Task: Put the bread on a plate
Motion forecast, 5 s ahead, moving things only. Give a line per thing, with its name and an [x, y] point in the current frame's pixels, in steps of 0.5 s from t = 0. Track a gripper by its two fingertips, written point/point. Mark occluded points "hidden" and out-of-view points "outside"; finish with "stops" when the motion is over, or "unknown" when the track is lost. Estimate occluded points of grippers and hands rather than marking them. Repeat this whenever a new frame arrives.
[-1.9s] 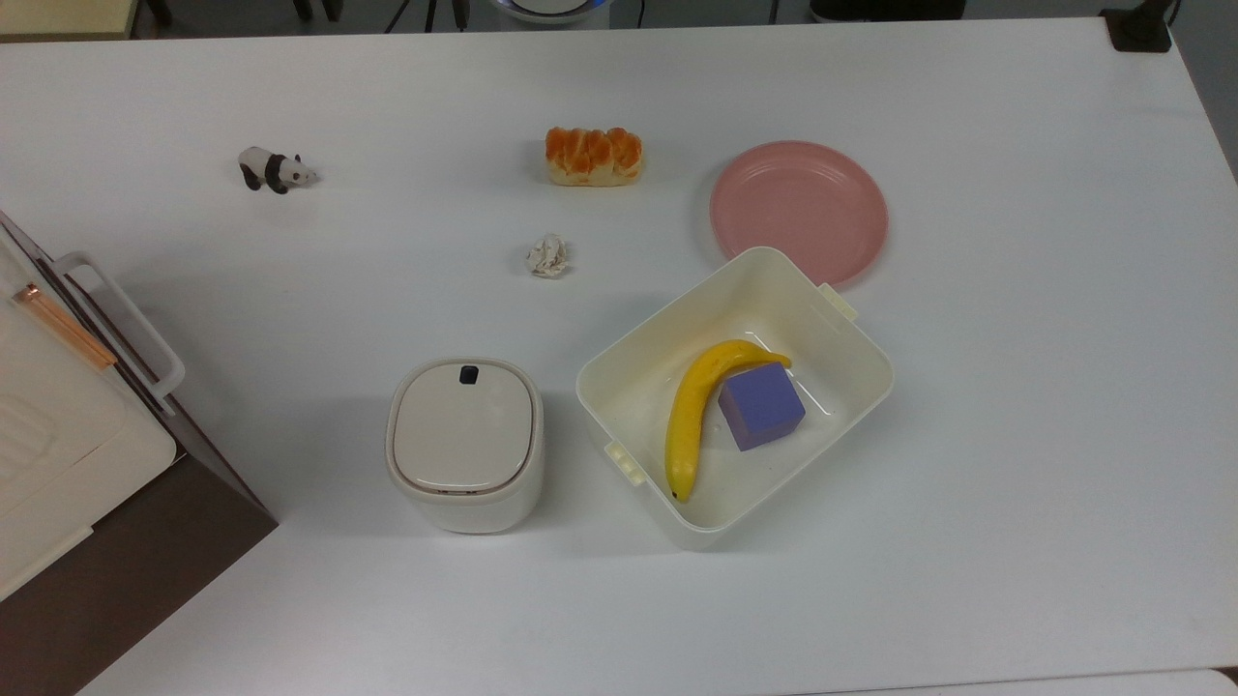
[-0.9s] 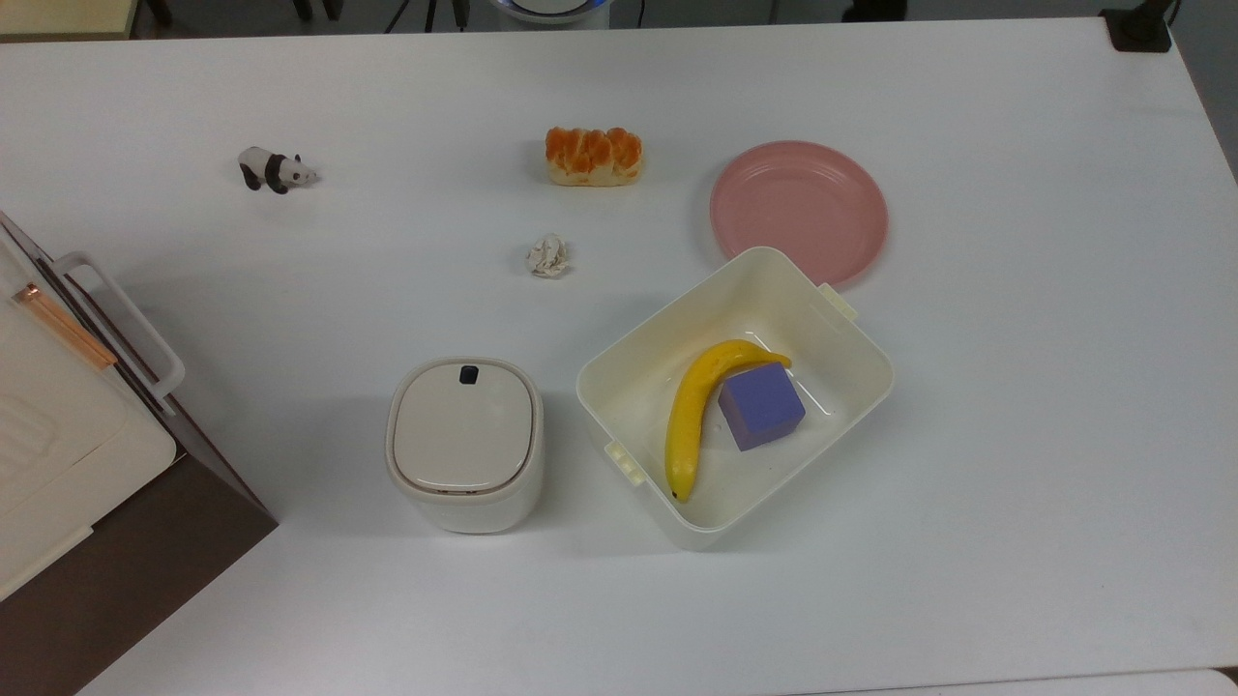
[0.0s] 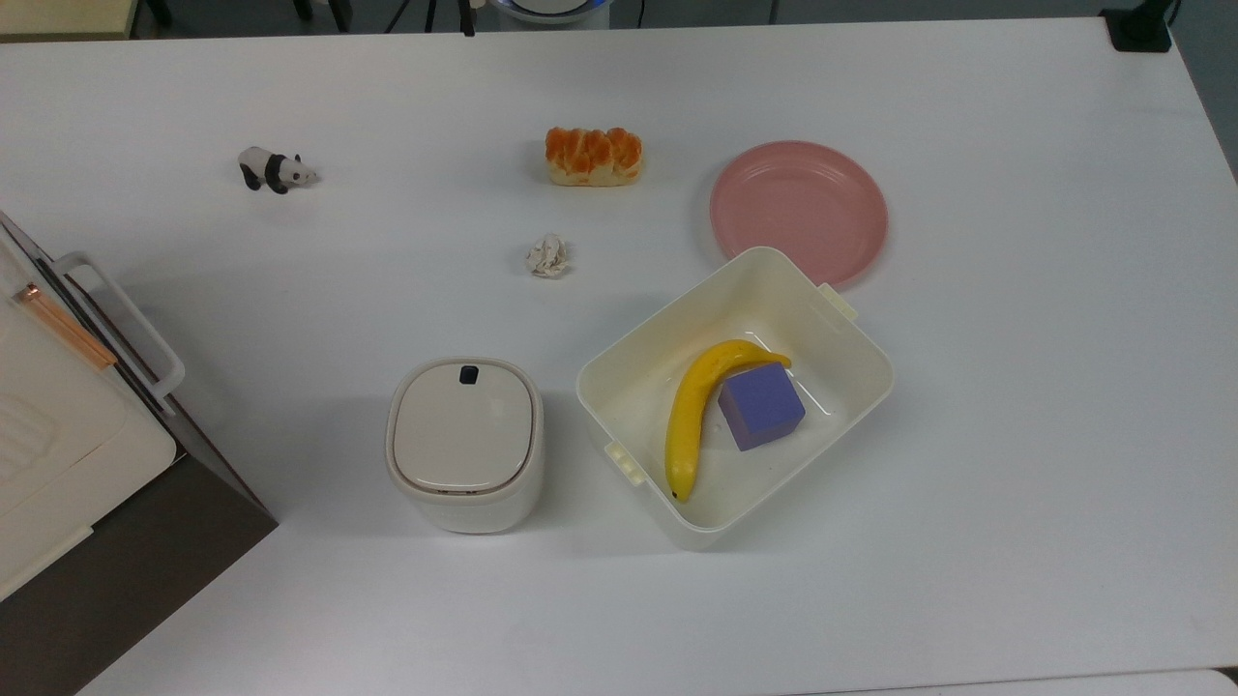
gripper: [352, 20]/[465, 26] [356, 23]/[468, 29] [357, 24]/[469, 29] [369, 39]/[481, 43] [443, 131]/[548, 133] [492, 164]/[581, 166] [503, 132]/[585, 131] [556, 125]/[621, 102] [583, 112]/[631, 67] [564, 156]/[605, 106] [563, 164]/[601, 116]

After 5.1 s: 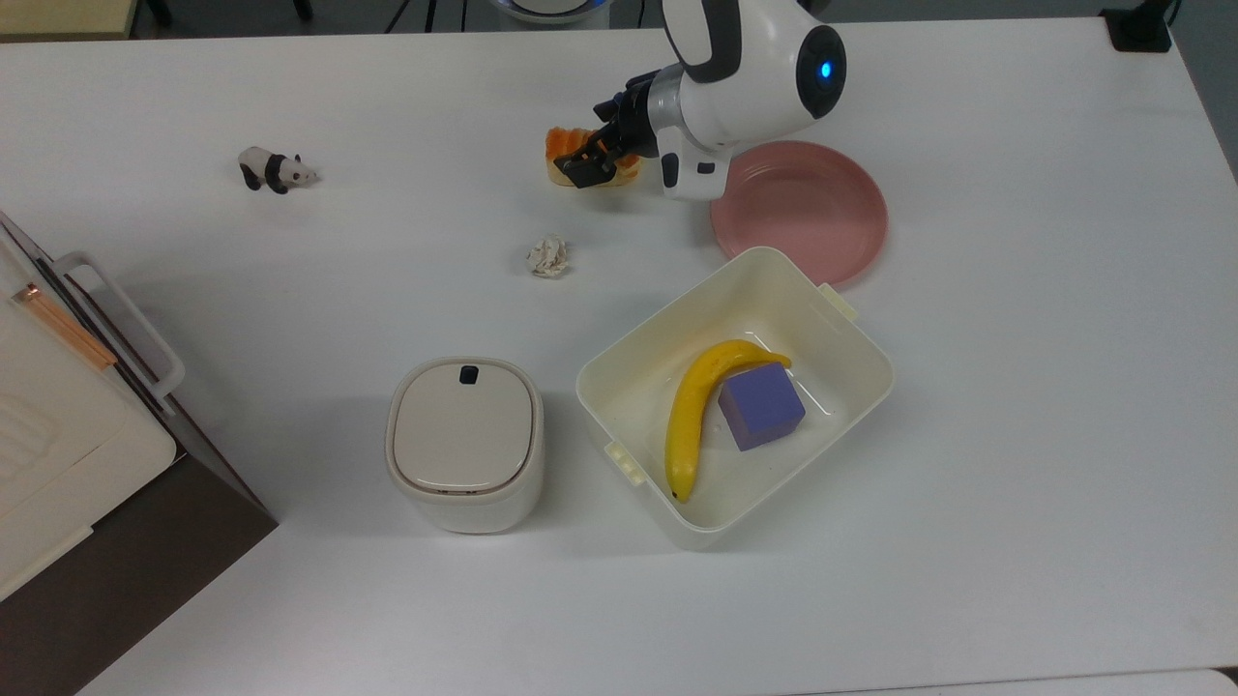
golden bread roll: [594, 157] [594, 157] [600, 160] [629, 160] [689, 156] [767, 159] [821, 190] [811, 232] stops
gripper: [563, 164]/[600, 117] [564, 163]/[594, 123] [576, 158]/[584, 148] [604, 148]/[613, 140] [660, 147]/[673, 144] [757, 139]/[769, 137] [797, 182]/[808, 180] [770, 198]/[818, 190] [755, 179]/[810, 170] [695, 108]/[759, 91] [488, 117]/[592, 114]

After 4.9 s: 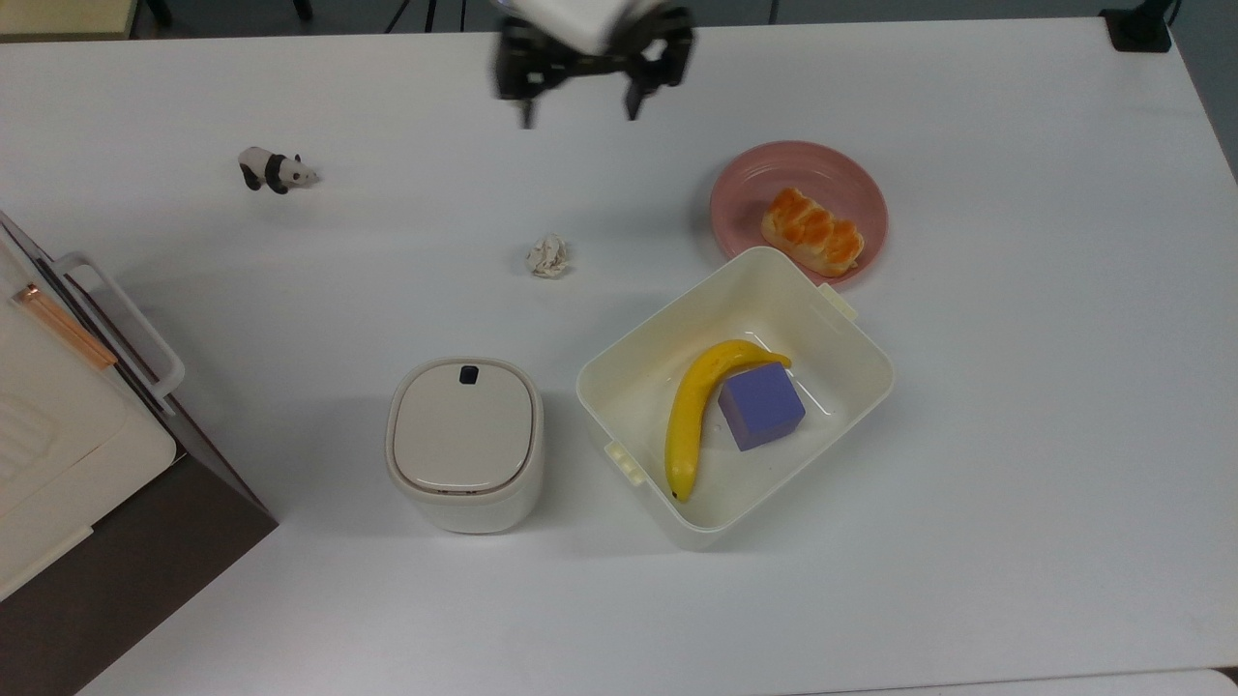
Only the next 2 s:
gripper: [535, 116]/[628, 110] [403, 132]/[514, 136] [354, 84]/[467, 92] [398, 67]/[511, 73] [423, 73]/[535, 78]

